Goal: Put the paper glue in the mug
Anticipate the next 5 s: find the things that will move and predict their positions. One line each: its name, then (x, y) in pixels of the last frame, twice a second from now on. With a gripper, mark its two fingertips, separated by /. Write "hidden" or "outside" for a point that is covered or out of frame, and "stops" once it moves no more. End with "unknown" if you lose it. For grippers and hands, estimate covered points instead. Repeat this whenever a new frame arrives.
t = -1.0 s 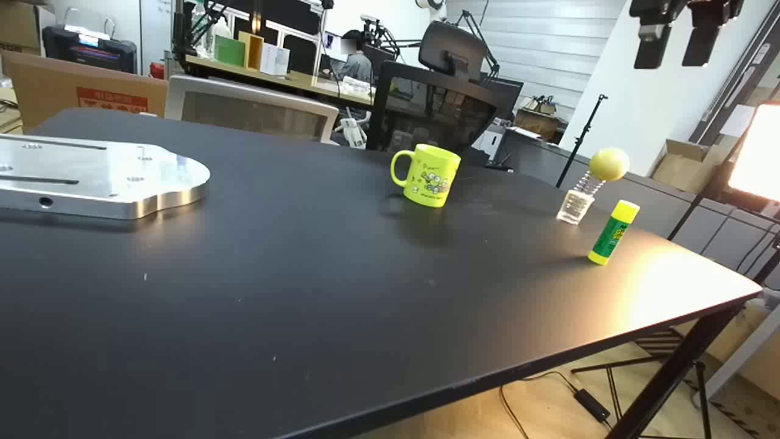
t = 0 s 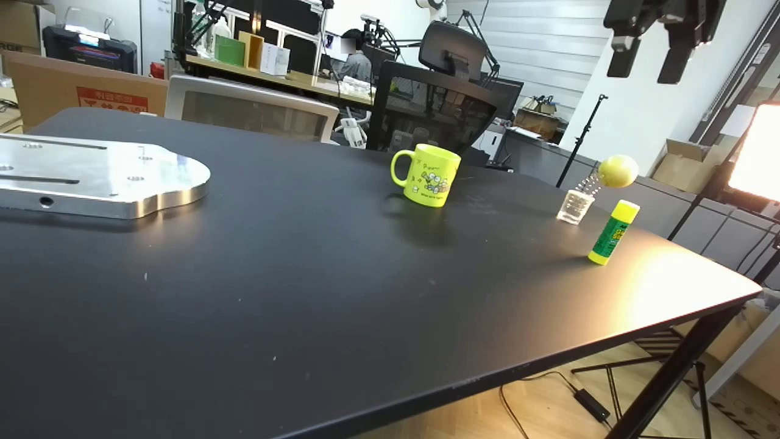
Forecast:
green and yellow glue stick: (613, 233) (613, 233) (613, 233) (613, 233) (613, 233) (613, 233) (608, 223) (592, 186) (563, 153) (533, 120) (505, 101)
black two-finger gripper: (617, 76)/(668, 83) (614, 120)/(668, 127) (611, 163)/(668, 171) (608, 196)/(667, 203) (596, 202)/(651, 212) (595, 209)/(642, 219) (603, 205)/(630, 210) (588, 170)/(612, 176) (559, 136)/(582, 143) (530, 103)/(551, 109) (504, 82)/(524, 89)

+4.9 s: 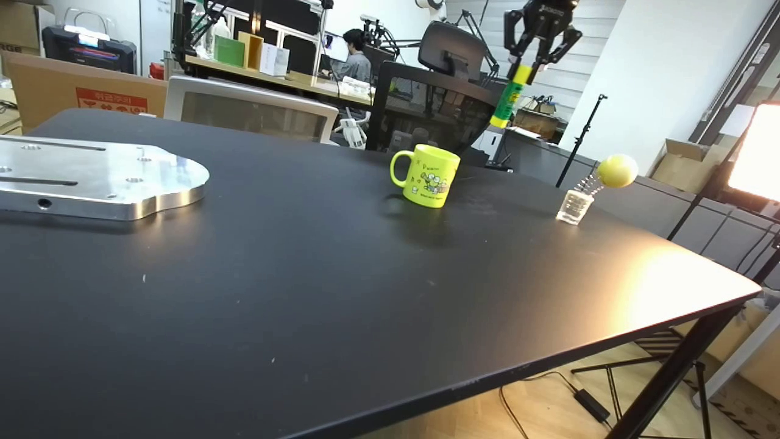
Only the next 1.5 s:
green and yellow glue stick: (511, 96) (490, 112) (469, 128) (450, 143)
black two-finger gripper: (509, 78)/(529, 84) (488, 93)/(509, 101) (467, 108)/(489, 118) (447, 122)/(470, 134)

